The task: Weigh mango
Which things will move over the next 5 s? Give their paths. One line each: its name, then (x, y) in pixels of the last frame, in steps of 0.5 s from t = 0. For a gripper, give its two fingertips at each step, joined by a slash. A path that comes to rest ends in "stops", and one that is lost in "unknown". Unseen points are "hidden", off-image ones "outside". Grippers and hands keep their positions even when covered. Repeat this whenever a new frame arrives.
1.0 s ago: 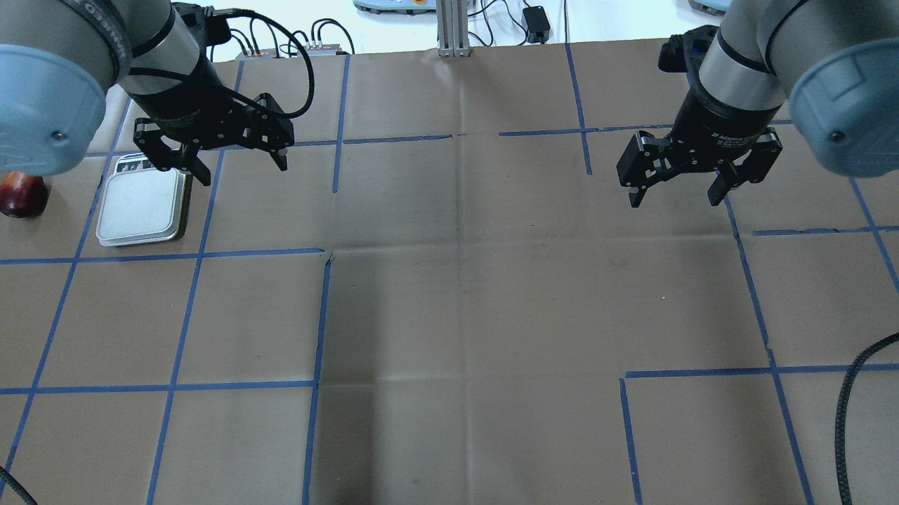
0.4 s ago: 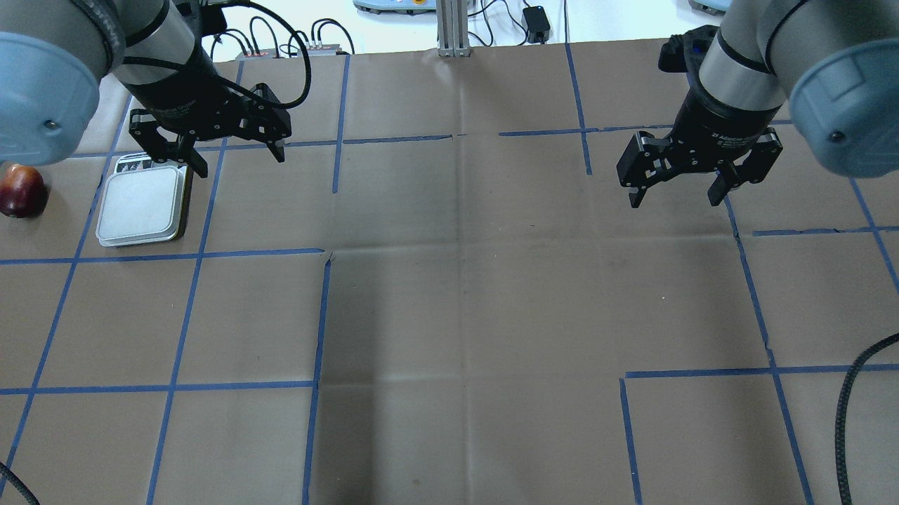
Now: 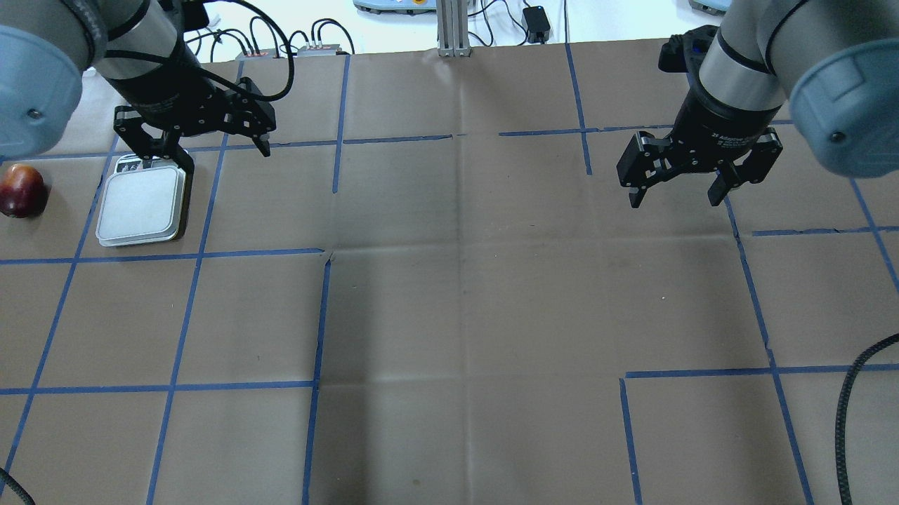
dark red mango: (21, 191) (21, 191) (21, 191) (21, 191) (21, 191) (21, 191) (22, 189) (30, 181) (38, 173) (66, 179) (109, 197)
robot's left gripper: (194, 168)/(263, 153) (95, 165)/(161, 146) outside/(39, 143) outside outside/(20, 190) outside/(38, 199) outside/(41, 198) (0, 194)/(31, 194) outside/(26, 171) (71, 198)/(105, 191) (102, 209)/(135, 203)

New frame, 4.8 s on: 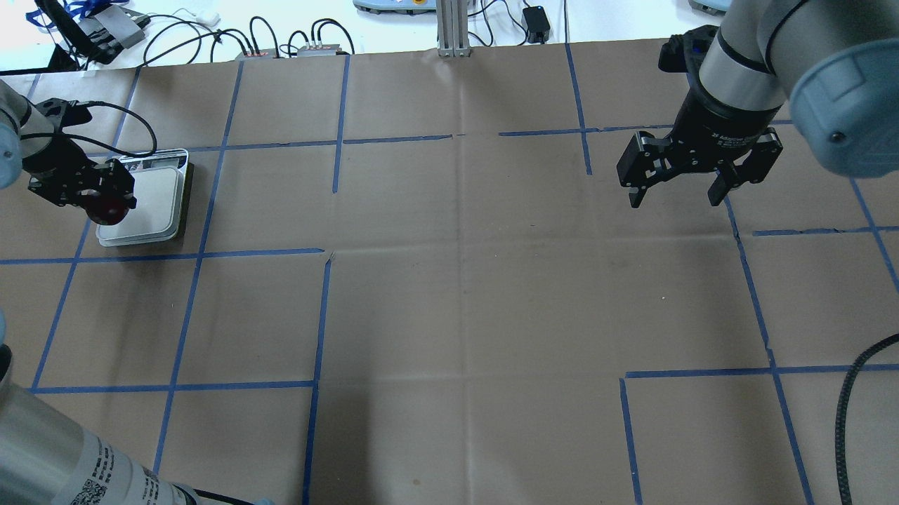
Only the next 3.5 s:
robot's left gripper: (98, 210)/(132, 204) (105, 205)/(137, 199) (107, 201)/(141, 196) (62, 179)/(115, 169) (105, 165)/(168, 149) (209, 173)/(275, 156) (222, 181)/(290, 166) (218, 182)/(287, 169)

